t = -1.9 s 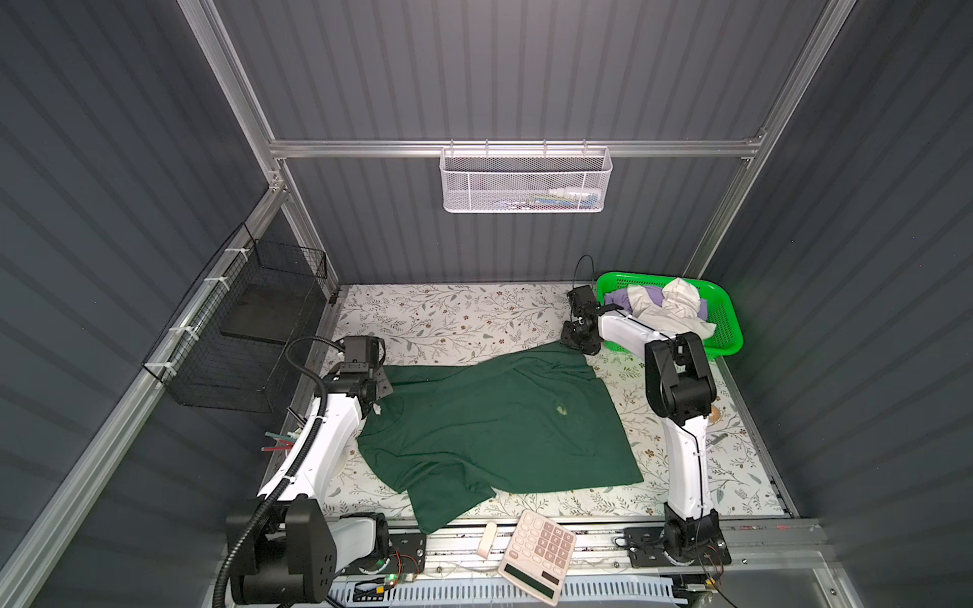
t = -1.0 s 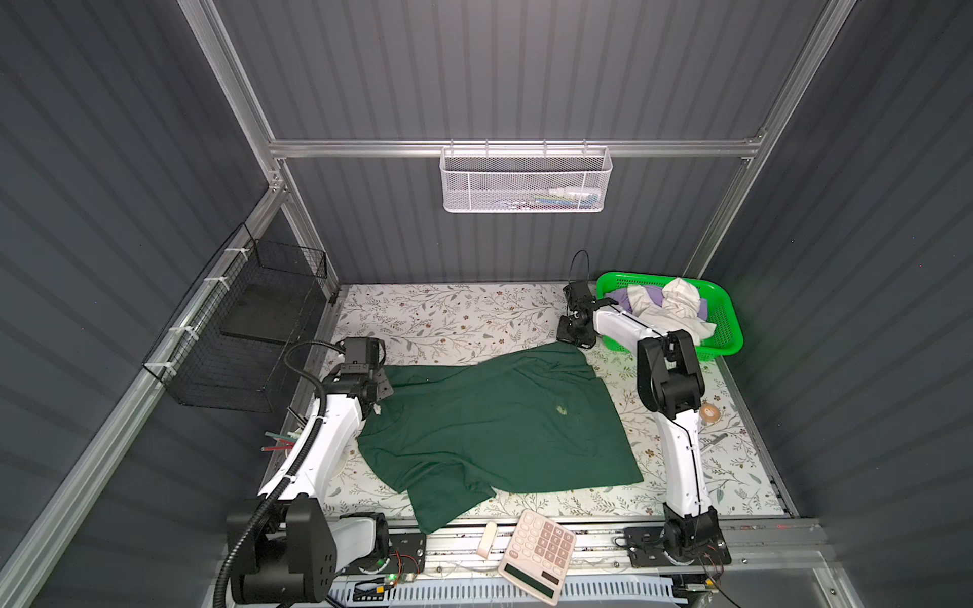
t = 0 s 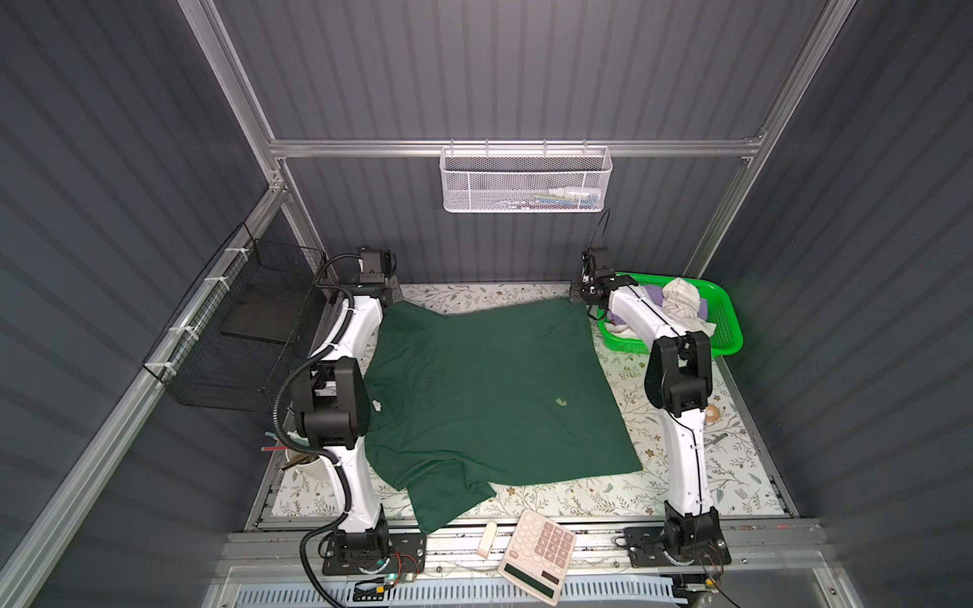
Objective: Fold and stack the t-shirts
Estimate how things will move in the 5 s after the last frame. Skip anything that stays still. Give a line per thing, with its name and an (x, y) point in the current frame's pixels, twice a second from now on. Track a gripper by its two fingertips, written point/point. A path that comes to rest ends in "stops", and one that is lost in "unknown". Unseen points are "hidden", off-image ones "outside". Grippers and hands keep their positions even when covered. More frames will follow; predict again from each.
dark green t-shirt: (490, 401) (493, 407) (496, 415) (495, 418) stops
robot's left gripper: (378, 291)/(378, 291) (369, 329)/(369, 329) (364, 366)/(364, 366) (368, 388)/(368, 388) (374, 403)/(374, 403) (376, 411)/(376, 411) (373, 423)/(385, 415) (420, 385)/(433, 381) (422, 384)/(435, 380) (426, 383)/(435, 380) (432, 383)/(432, 383)
robot's right gripper: (578, 292)/(579, 293) (584, 303)/(585, 304) (586, 310)/(587, 310) (591, 322)/(592, 322) (590, 332)/(591, 333) (591, 339)/(594, 340) (593, 340)/(608, 344) (571, 365)/(587, 368) (572, 375)/(589, 379) stops

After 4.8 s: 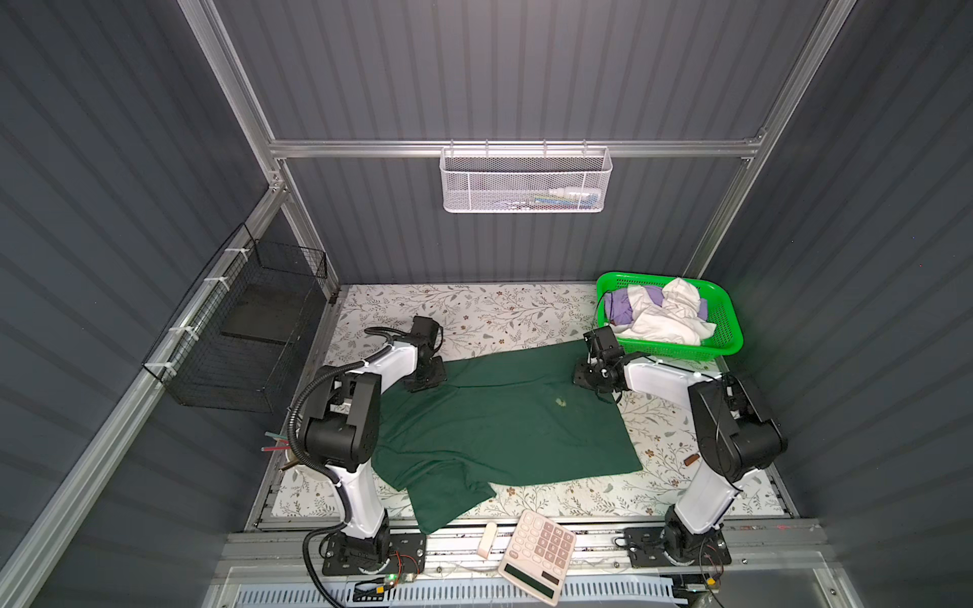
robot's left gripper: (431, 383)/(433, 383) (431, 383)/(431, 383) (433, 406)/(433, 406) (447, 421)/(450, 420) (432, 388)/(441, 386) (447, 426)/(456, 425) (447, 425)/(455, 424) (454, 428)/(454, 428) (460, 435)/(472, 436) (414, 383)/(426, 380) (394, 383)/(406, 379)
robot's right gripper: (571, 376)/(587, 380) (569, 373)/(585, 378) (571, 371)/(587, 375) (571, 370)/(586, 375) (567, 347)/(583, 351) (569, 360)/(585, 364) (570, 365)/(586, 369) (570, 365)/(587, 369) (569, 365)/(586, 370) (552, 336)/(570, 339) (542, 358)/(559, 362)

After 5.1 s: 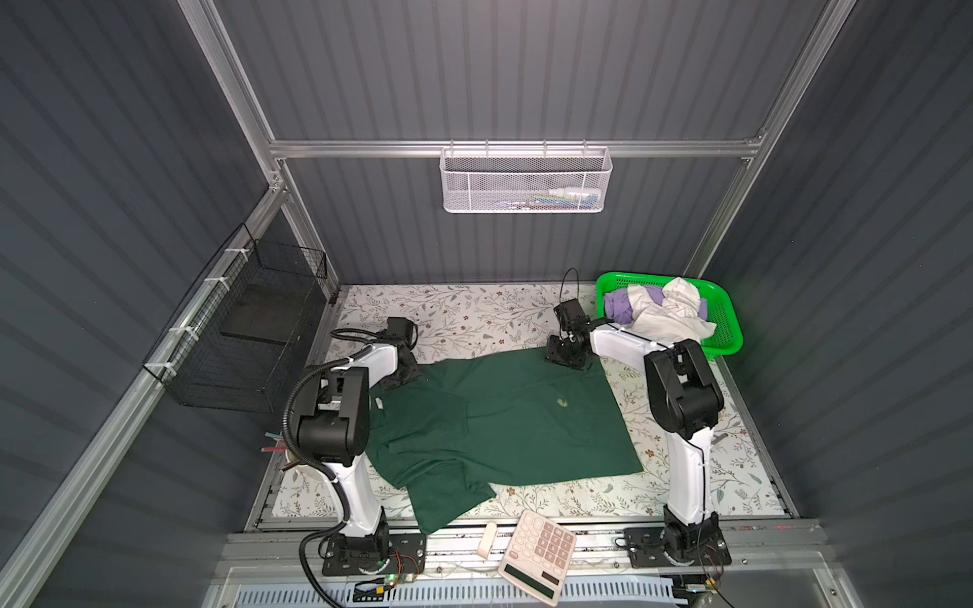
dark green t-shirt: (494, 426) (482, 406) (477, 391) (477, 386) stops
robot's left gripper: (393, 382)/(405, 377) (392, 351)/(403, 345) (400, 327)/(412, 321) (402, 333)/(416, 327) (413, 421)/(428, 415) (404, 463)/(420, 455) (397, 461)/(413, 453) (394, 466)/(412, 457) (393, 493)/(408, 483) (391, 494)/(407, 485) (420, 476)/(435, 467)
robot's right gripper: (545, 357)/(562, 362) (545, 339)/(562, 345) (546, 316)/(562, 322) (548, 295)/(566, 299) (584, 388)/(606, 395) (602, 437)/(623, 445) (602, 435)/(608, 438) (616, 421)/(617, 422) (621, 416)/(622, 416) stops

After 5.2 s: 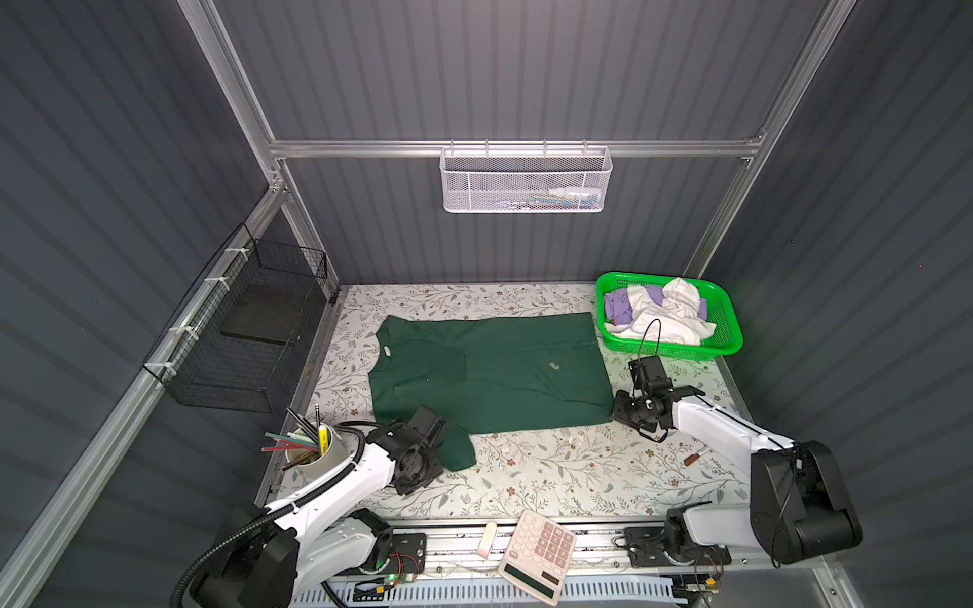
dark green t-shirt: (482, 382) (482, 382) (482, 382) (481, 386) (479, 397) (477, 409) (482, 391) stops
robot's left gripper: (418, 481)/(434, 472) (414, 489)/(428, 480) (424, 488)/(425, 488) (403, 468)/(403, 468) (354, 481)/(354, 481) (368, 467)/(368, 467) (378, 407)/(378, 407) (373, 383)/(373, 383) (372, 374)/(372, 374) (372, 372)/(388, 363) (405, 411)/(422, 403)
robot's right gripper: (617, 415)/(618, 415) (617, 415)/(618, 415) (615, 415)/(616, 416) (612, 421)/(613, 421) (620, 441)/(621, 442) (618, 444)/(619, 444) (607, 392)/(608, 392) (604, 389)/(605, 389) (602, 382)/(604, 383) (591, 374)/(611, 380) (599, 413)/(616, 418)

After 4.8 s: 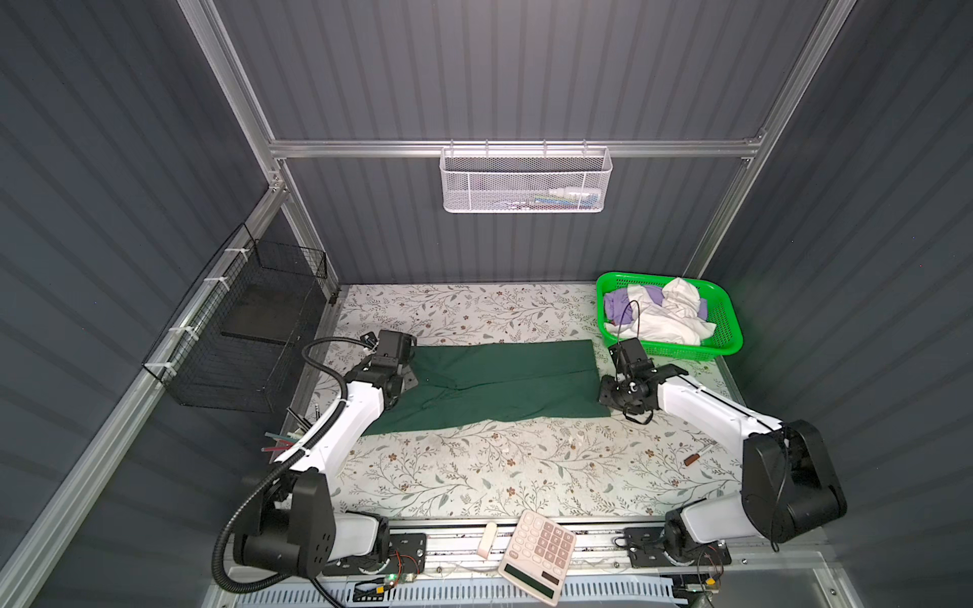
robot's left gripper: (385, 385)/(403, 376) (412, 411)/(429, 404) (421, 405)/(433, 399) (428, 402)/(431, 400) (423, 408)/(432, 405) (429, 403)/(429, 403) (426, 370)/(426, 370) (436, 346)/(436, 346) (434, 345)/(446, 343) (424, 360)/(435, 358) (444, 364)/(456, 363)
robot's right gripper: (599, 397)/(617, 402) (597, 412)/(614, 417) (603, 412)/(605, 413) stops

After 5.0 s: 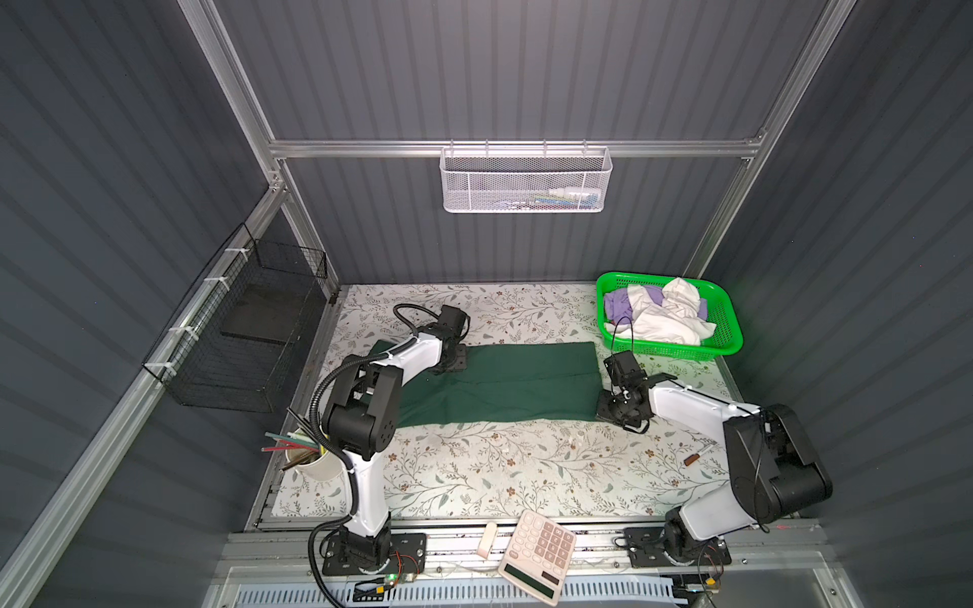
robot's left gripper: (444, 364)/(455, 363) (448, 357)/(450, 357) (447, 362)/(457, 361) (451, 361)/(452, 361) (457, 351)/(458, 351) (408, 372)/(422, 371) (377, 408)/(391, 404) (389, 409)/(402, 404) (395, 405)/(395, 405) (385, 398)/(385, 398) (373, 393)/(383, 390)
robot's right gripper: (605, 417)/(606, 417) (605, 417)/(606, 417) (605, 417)/(606, 417) (605, 417)/(606, 417) (605, 417)/(606, 417) (611, 430)/(612, 430) (624, 430)/(625, 431) stops

